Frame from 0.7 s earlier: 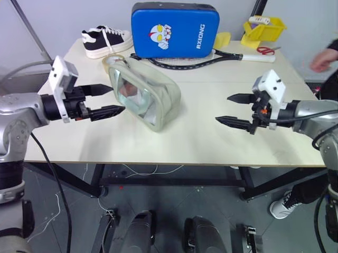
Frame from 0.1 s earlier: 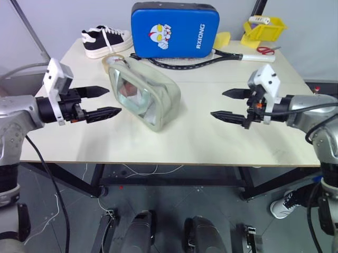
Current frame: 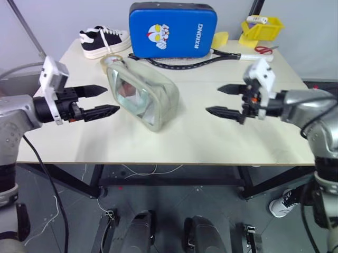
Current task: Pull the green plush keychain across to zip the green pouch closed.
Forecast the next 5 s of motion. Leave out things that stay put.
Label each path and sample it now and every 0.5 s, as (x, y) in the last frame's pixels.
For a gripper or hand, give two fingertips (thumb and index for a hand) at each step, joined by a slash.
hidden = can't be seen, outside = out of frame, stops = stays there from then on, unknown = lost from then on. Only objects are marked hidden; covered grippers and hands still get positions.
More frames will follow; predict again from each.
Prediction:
green zippered pouch: (144, 93) (140, 94) (143, 91) (154, 91) (174, 111) (173, 111) (173, 108) (174, 105) stops
green plush keychain: hidden hidden hidden (111, 67) (132, 93) (130, 94) (129, 93) (128, 92) (131, 91) (143, 85) (155, 82)
left gripper: (108, 90)/(120, 108) (96, 79)/(109, 97) (92, 76)/(106, 93) (95, 77)/(108, 94) (102, 77)/(115, 94) (109, 81)/(122, 98) (116, 86)/(127, 103) (119, 88)/(130, 102) (128, 87)/(133, 94) (141, 78)/(144, 84) (143, 71)/(149, 80)
right gripper: (217, 89)/(205, 109) (154, 75)/(146, 94) (143, 71)/(137, 86) (168, 80)/(163, 90) (190, 100)/(185, 111) (206, 102)/(200, 111) (212, 98)/(206, 107) (211, 95)/(205, 103) stops
human hand: outside (325, 87)/(327, 91) (312, 80)/(314, 84) (297, 73)/(300, 78) (313, 86)/(315, 92) outside outside outside outside outside outside

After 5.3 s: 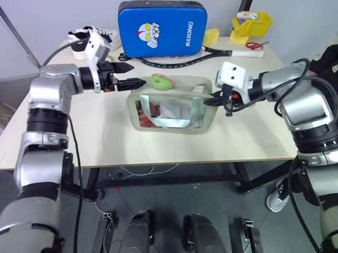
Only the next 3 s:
green zippered pouch: (172, 104) (172, 103) (173, 105) (174, 105) (172, 102) (174, 111) (173, 109)
green plush keychain: (162, 83) (162, 84) (164, 84) (166, 83) (236, 68) (225, 130) (224, 124)
left gripper: (135, 67)/(147, 82) (135, 96)/(137, 104) (136, 94)/(139, 98) (138, 95)/(141, 99) (133, 95)/(136, 98) (134, 102)/(137, 105) (133, 101)/(136, 104)
right gripper: (210, 95)/(203, 103) (210, 94)/(203, 103) (202, 67)/(194, 96) (166, 80)/(163, 89) (233, 64)/(232, 69) (221, 125)/(223, 131) (220, 120)/(222, 126)
human hand: outside outside outside (303, 84)/(306, 89) outside (308, 84)/(311, 90) (322, 84)/(324, 88)

